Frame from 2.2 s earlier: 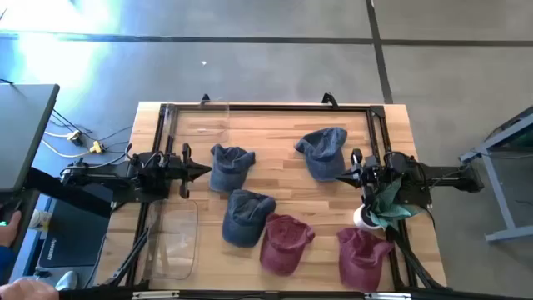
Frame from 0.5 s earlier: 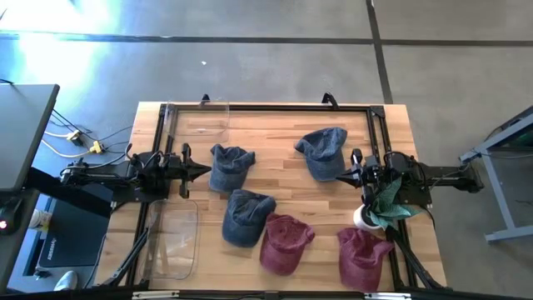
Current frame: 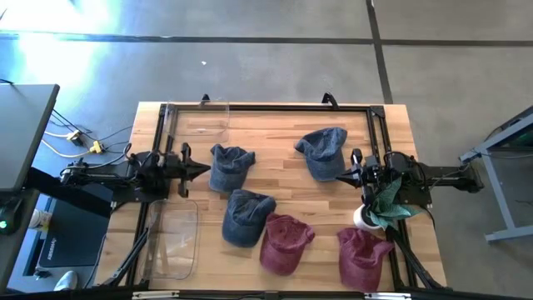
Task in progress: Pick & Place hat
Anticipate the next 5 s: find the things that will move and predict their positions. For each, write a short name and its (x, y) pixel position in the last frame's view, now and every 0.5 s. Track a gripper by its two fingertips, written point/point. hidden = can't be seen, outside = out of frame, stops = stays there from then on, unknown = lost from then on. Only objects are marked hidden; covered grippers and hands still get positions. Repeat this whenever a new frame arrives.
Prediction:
blue denim cap: (247, 217) (247, 217) (247, 217) (247, 217) (247, 217) (247, 217) (247, 218) (253, 218) (266, 218) (280, 218) (292, 225)
robot's left gripper: (211, 170)/(211, 170) (210, 164)/(210, 164) (238, 168)/(238, 168) (254, 183)/(255, 186) (249, 187)/(257, 197) (246, 186)/(253, 195) (242, 194)/(245, 199) (254, 188)/(254, 188) (274, 176)/(274, 176) (280, 194)/(280, 194) (274, 215)/(274, 215)
robot's right gripper: (336, 177)/(336, 177) (336, 177)/(336, 177) (336, 177)/(336, 177) (336, 177)/(336, 177) (335, 177)/(335, 177) (336, 177)/(336, 177) (336, 177)/(336, 177) (336, 177)/(336, 177) (336, 177)/(336, 177) (359, 147)/(359, 147) (325, 173)/(323, 169)

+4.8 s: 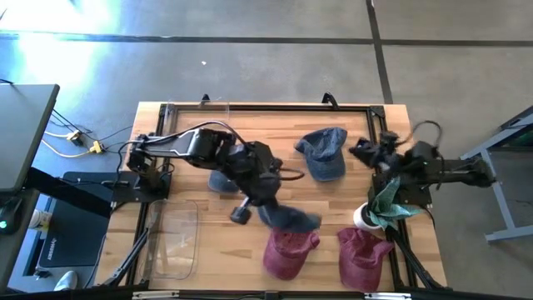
blue denim cap: (288, 217) (298, 237) (298, 238) (298, 240) (298, 236) (299, 208) (300, 181) (295, 160) (284, 128) (280, 101) (294, 117)
robot's left gripper: (277, 209)/(277, 209) (279, 227)/(279, 227) (268, 224)/(268, 224) (269, 219)/(269, 219) (277, 213)/(277, 213) (291, 198)/(291, 198) (297, 166)/(297, 166) (289, 124)/(289, 124) (289, 107)/(289, 107) (289, 101)/(289, 101) (296, 94)/(296, 94)
robot's right gripper: (346, 152)/(345, 151) (307, 196)/(301, 188) (316, 203)/(299, 196) (309, 226)/(285, 218) (307, 243)/(280, 238) (296, 219)/(285, 217) (311, 200)/(306, 195) (316, 216)/(310, 199) (307, 209)/(306, 196) (307, 199)/(308, 187) (303, 173)/(307, 162)

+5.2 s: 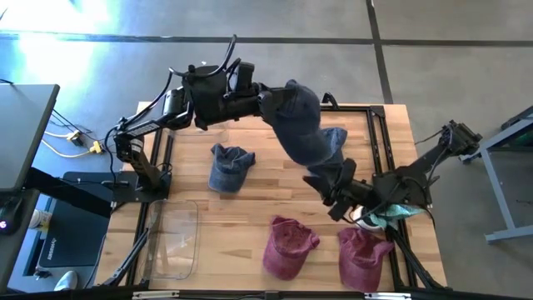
blue denim cap: (300, 123) (292, 105) (298, 115) (296, 129) (289, 170) (281, 206) (275, 203) (272, 200) (270, 194) (267, 188) (268, 188)
maroon cap: (289, 247) (289, 247) (289, 247) (289, 247) (289, 247) (289, 247) (289, 247) (290, 244) (291, 239) (289, 235) (287, 233)
robot's left gripper: (294, 89)/(294, 89) (295, 88)/(295, 88) (301, 94)/(301, 94) (299, 108)/(299, 108) (280, 126)/(282, 129) (246, 135)/(249, 139) (240, 166)/(243, 171) (234, 182)/(237, 186) (234, 200)/(237, 204) (240, 185)/(243, 189) (267, 155)/(272, 168)
robot's right gripper: (304, 178)/(308, 167) (305, 174)/(310, 161) (304, 151)/(312, 138) (311, 141)/(314, 137) (302, 177)/(302, 176) (313, 177)/(313, 177) (305, 179)/(305, 179) (288, 185)/(288, 184) (286, 175)/(286, 175) (285, 166)/(285, 166) (288, 168)/(288, 167)

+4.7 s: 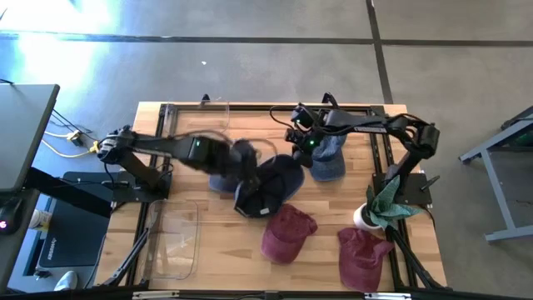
blue denim cap: (267, 187) (269, 188) (267, 194) (266, 189) (290, 179) (293, 175) (296, 171) stops
robot's left gripper: (249, 164)/(254, 170) (272, 154)/(277, 166) (280, 170)/(280, 171) (263, 155)/(263, 155) (281, 150)/(281, 150) (285, 141)/(285, 141) (290, 144)/(290, 144) (285, 149)/(285, 149) (287, 148)/(287, 148) stops
robot's right gripper: (286, 168)/(286, 168) (288, 168)/(288, 168) (288, 176)/(288, 174) (318, 162)/(319, 157) (323, 197)/(322, 190) (319, 221)/(317, 212) (305, 180)/(306, 176) (307, 184)/(308, 180) (299, 180)/(299, 180) (294, 181)/(294, 181) (291, 193)/(291, 193)

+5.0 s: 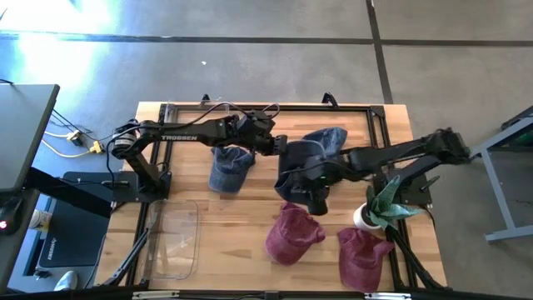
blue denim cap: (300, 172) (300, 178) (300, 178) (300, 178) (300, 167) (304, 169) (298, 171) (297, 156) (295, 150) stops
robot's left gripper: (289, 151)/(289, 151) (289, 155)/(289, 155) (289, 155)/(289, 155) (289, 157)/(289, 157) (288, 148)/(288, 148) (292, 154)/(292, 154) (286, 154)/(286, 154) (281, 138)/(281, 138) (276, 127)/(276, 127) (279, 133)/(279, 133) (281, 133)/(281, 133)
robot's right gripper: (291, 193)/(291, 193) (285, 184)/(285, 184) (296, 190)/(296, 190) (299, 193)/(299, 193) (307, 195)/(307, 195) (299, 184)/(299, 184) (301, 191)/(301, 191) (296, 194)/(296, 194) (292, 181)/(293, 181) (289, 163)/(289, 163) (288, 167)/(288, 167)

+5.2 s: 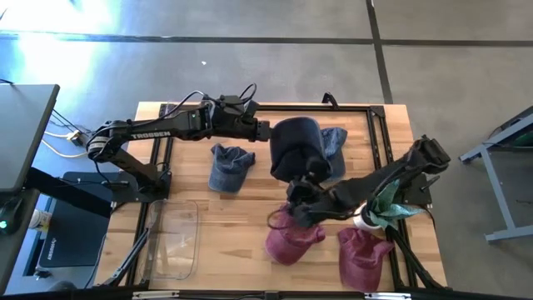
blue denim cap: (298, 151) (282, 148) (275, 153) (277, 166) (283, 175) (285, 175) (283, 174) stops
robot's left gripper: (280, 132)/(280, 132) (268, 131)/(268, 131) (262, 136)/(262, 136) (270, 147)/(270, 147) (273, 154)/(274, 154) (273, 146)/(278, 146) (268, 200)/(264, 210) (277, 208)/(275, 218) (280, 192)/(278, 208) (281, 189)/(279, 200) (282, 192)/(282, 193)
robot's right gripper: (289, 172)/(289, 172) (290, 178)/(290, 178) (306, 166)/(307, 164) (299, 206)/(296, 190) (309, 224)/(307, 209) (311, 226)/(310, 212) (319, 217)/(320, 203) (329, 214)/(329, 201) (334, 212)/(335, 198) stops

